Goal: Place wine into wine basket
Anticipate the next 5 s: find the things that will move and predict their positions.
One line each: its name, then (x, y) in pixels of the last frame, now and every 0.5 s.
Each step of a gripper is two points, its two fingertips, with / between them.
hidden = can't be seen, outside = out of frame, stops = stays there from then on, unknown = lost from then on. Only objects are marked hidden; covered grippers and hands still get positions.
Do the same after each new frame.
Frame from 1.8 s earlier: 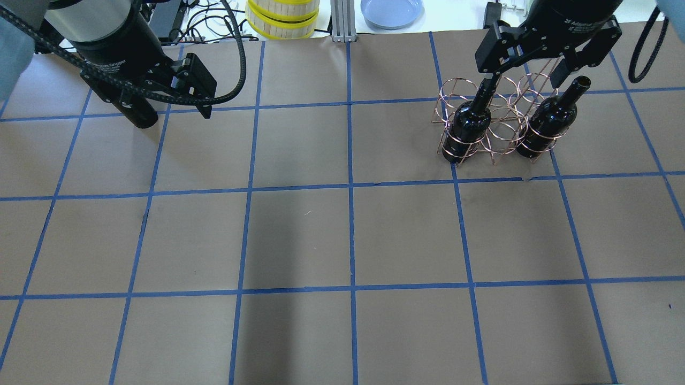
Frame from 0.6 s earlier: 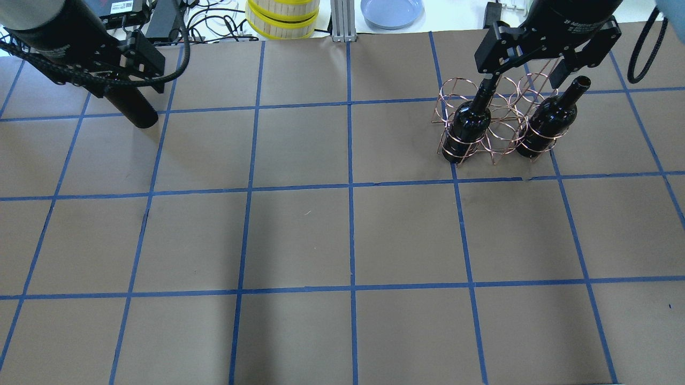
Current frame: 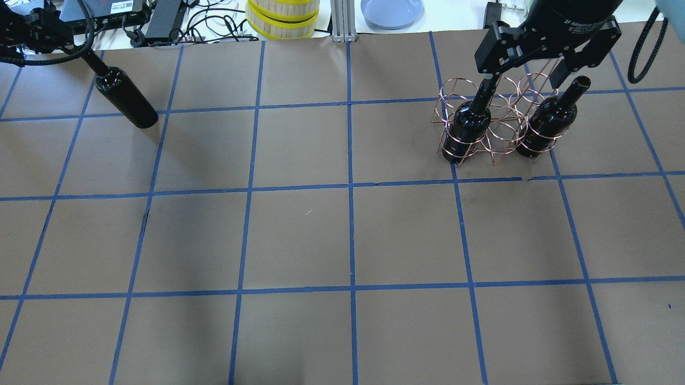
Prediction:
dark wine bottle: (123, 94) (123, 94) (123, 94) (123, 94) (123, 94) (123, 94) (125, 93) (146, 90) (184, 99) (249, 131) (307, 158)
robot's left gripper: (26, 62)/(76, 54) (48, 62)/(89, 54) (71, 65)/(107, 58) (75, 64)/(110, 59) (78, 62)/(109, 58) (87, 63)/(107, 61) (92, 64)/(105, 62) (98, 59)/(111, 58) (163, 73)/(177, 71) (236, 102)/(251, 100) (297, 127)/(314, 127)

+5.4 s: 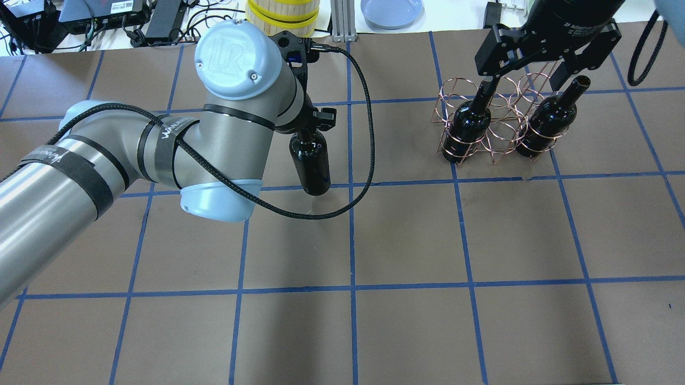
dark wine bottle: (309, 157) (311, 160) (309, 167) (310, 169) (311, 170) stops
robot's left gripper: (298, 126)/(314, 127) (299, 129)/(315, 130) (298, 137)/(313, 137) (298, 139)/(313, 140) (298, 139)/(314, 140) (299, 140)/(315, 141) (299, 141)/(314, 141) (297, 140)/(314, 140) (291, 139)/(319, 139) (282, 125)/(318, 124) (206, 89)/(254, 80)
robot's right gripper: (489, 90)/(550, 87) (489, 90)/(550, 87) (489, 90)/(550, 87) (489, 90)/(550, 87) (489, 91)/(550, 88) (489, 91)/(550, 87) (489, 94)/(548, 88) (488, 94)/(547, 88) (488, 93)/(548, 88) (469, 97)/(528, 93) (419, 98)/(477, 98)

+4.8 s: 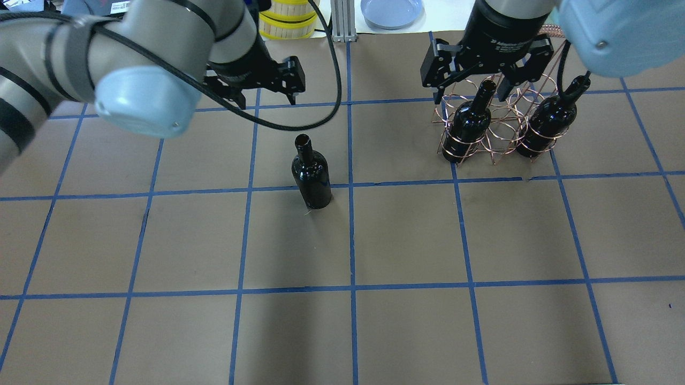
dark wine bottle: (310, 175) (310, 175) (310, 175) (310, 175) (310, 175) (311, 176) (313, 175) (322, 157) (409, 130) (516, 112) (547, 80)
robot's left gripper: (248, 105)/(290, 100) (161, 91)/(213, 78) (139, 115)/(197, 105) (137, 117)/(195, 117) stops
robot's right gripper: (440, 99)/(499, 97) (377, 95)/(432, 98) (311, 107)/(360, 114) (289, 125)/(337, 130) (288, 142)/(332, 145) (296, 151)/(326, 153) (305, 160)/(321, 161) (313, 140)/(331, 141) (401, 108)/(422, 107) (526, 81)/(549, 79) (560, 46)/(581, 44)

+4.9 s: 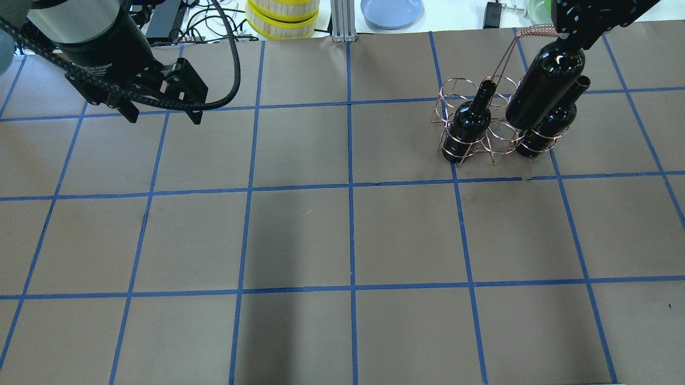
dark wine bottle: (549, 80) (533, 80) (529, 88) (523, 99) (517, 110) (514, 115) (512, 119) (510, 123) stops
robot's right gripper: (562, 48)/(583, 46) (546, 50)/(566, 49) (540, 59)/(559, 57) (532, 69)/(550, 68) (526, 83)/(543, 81) (522, 90)/(539, 89) (521, 95)/(537, 94) (516, 96)/(545, 94) (518, 79)/(570, 73) (531, 91)/(593, 82) (516, 126)/(577, 117)

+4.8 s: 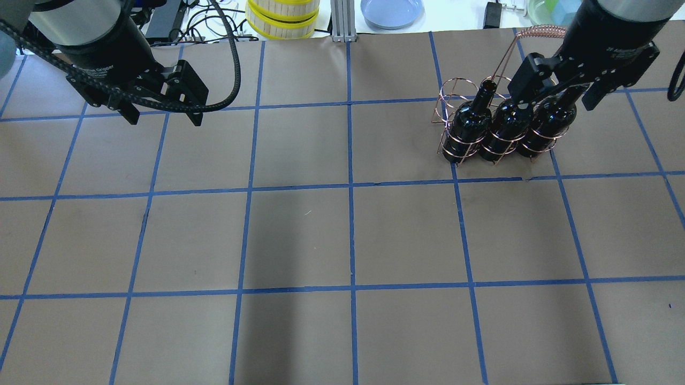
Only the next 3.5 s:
robot's right gripper: (522, 116)/(583, 107) (508, 117)/(570, 110) (478, 93)/(537, 83) (468, 101)/(526, 91) (471, 106)/(531, 99) stops

